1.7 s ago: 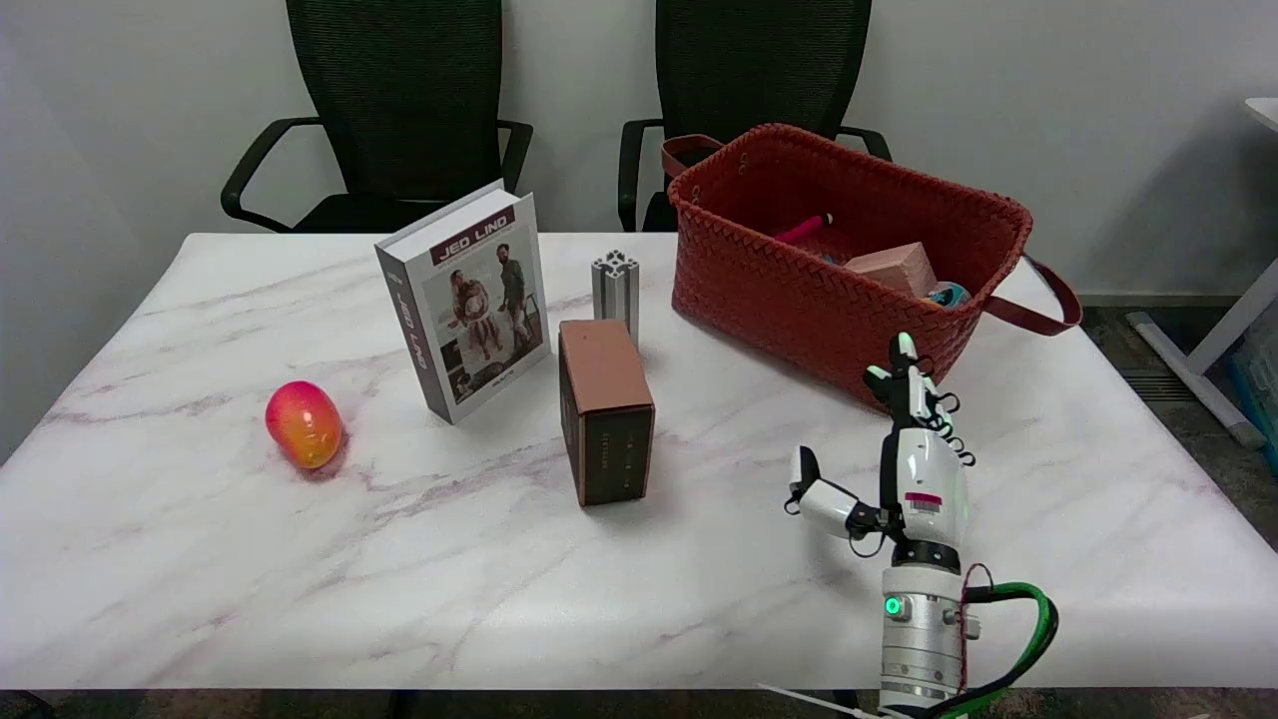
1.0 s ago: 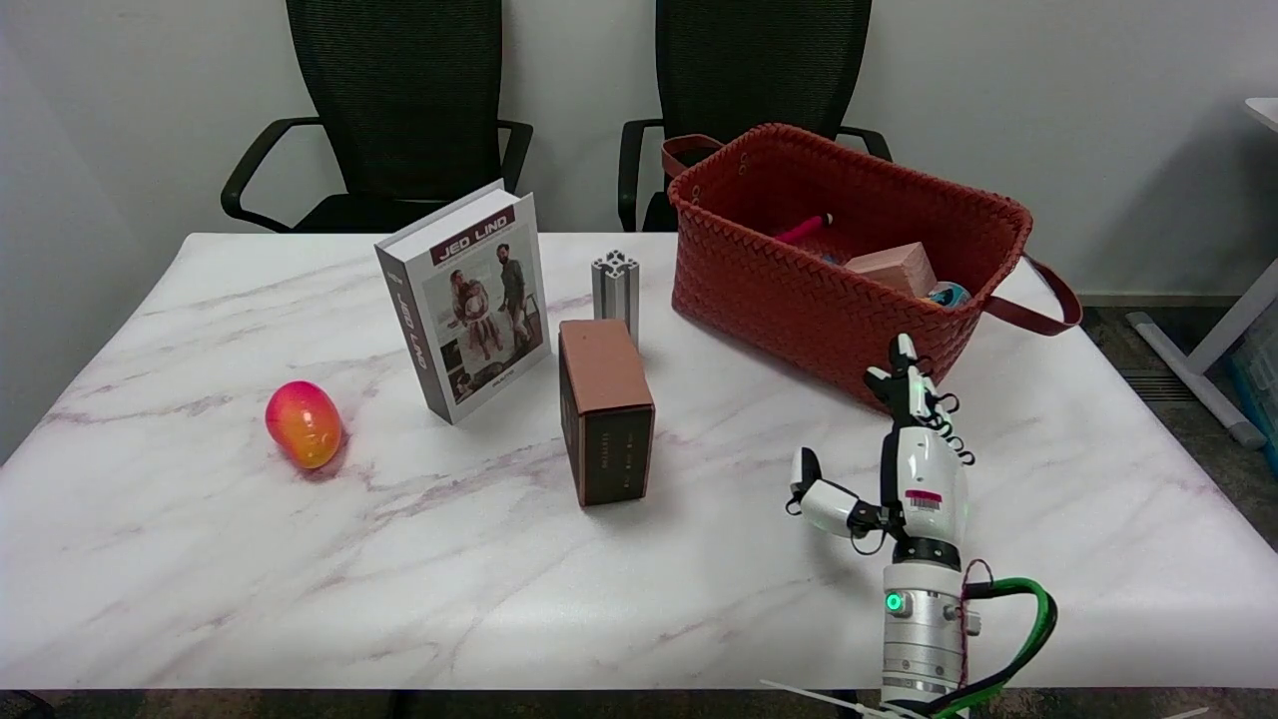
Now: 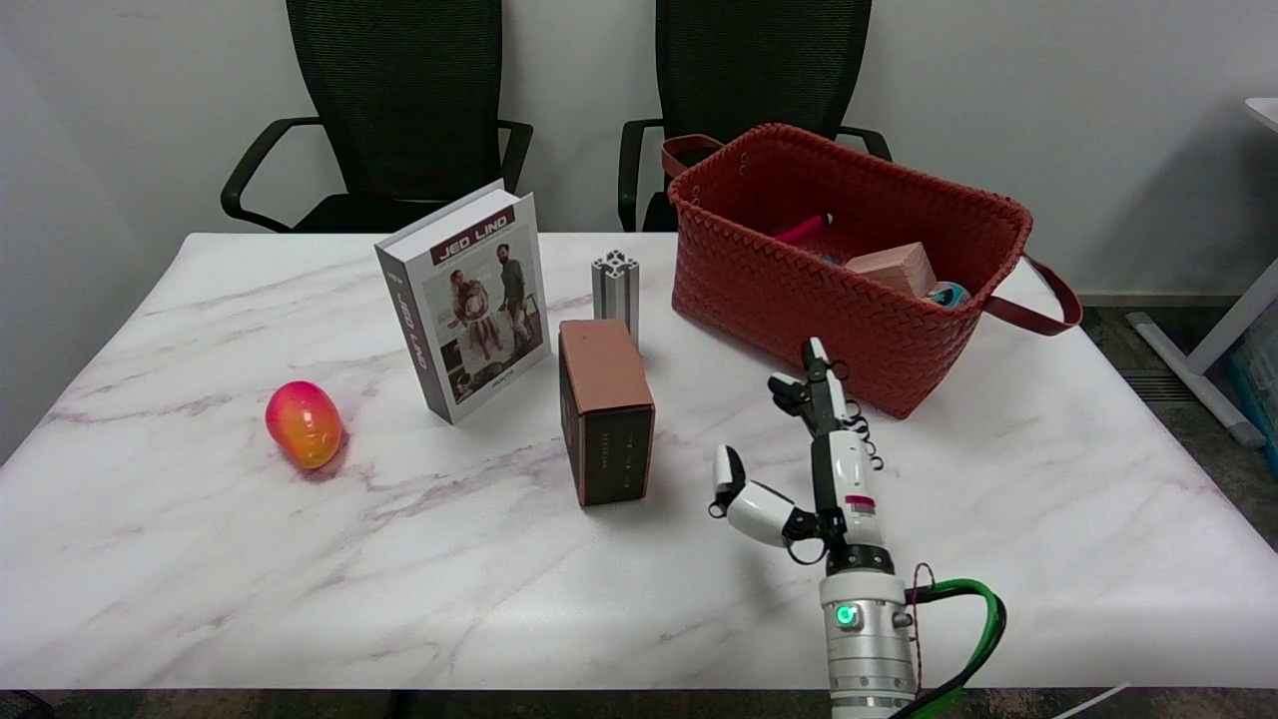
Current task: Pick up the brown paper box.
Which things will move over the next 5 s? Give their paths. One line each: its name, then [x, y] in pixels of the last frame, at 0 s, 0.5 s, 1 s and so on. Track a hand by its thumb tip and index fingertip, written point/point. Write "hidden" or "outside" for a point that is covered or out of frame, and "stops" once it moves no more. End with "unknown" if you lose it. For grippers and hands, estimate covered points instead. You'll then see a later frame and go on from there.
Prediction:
five-fingered robot hand: [725, 447]/[813, 340] [683, 464]/[782, 359] [642, 480]/[751, 379] [598, 492]/[729, 395] [559, 497]/[709, 401] [541, 504]/[702, 405] [536, 501]/[700, 406] [537, 481]/[696, 399] [533, 465]/[687, 391] [531, 459]/[683, 385] [530, 454]/[679, 380]

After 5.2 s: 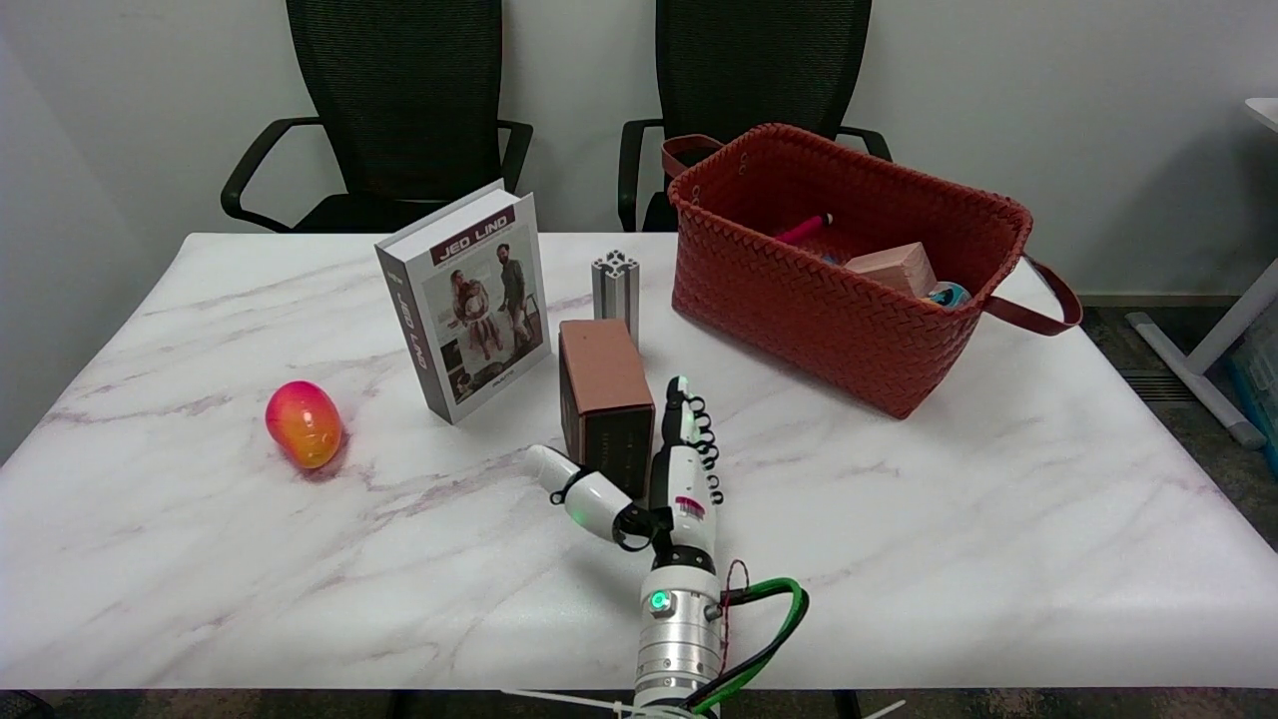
brown paper box: [605, 411] [605, 411] [605, 411] [605, 411] [605, 411] [601, 411] [601, 411] [596, 412] [591, 411] [599, 379] [621, 312]
five-fingered robot hand: [529, 451]/[677, 377] [534, 446]/[672, 374] [536, 436]/[671, 368] [538, 425]/[671, 362] [539, 413]/[671, 355] [536, 415]/[663, 358] [542, 415]/[648, 377] [546, 403]/[636, 384] [549, 389]/[627, 385] [556, 358]/[637, 352] [578, 294]/[661, 284]

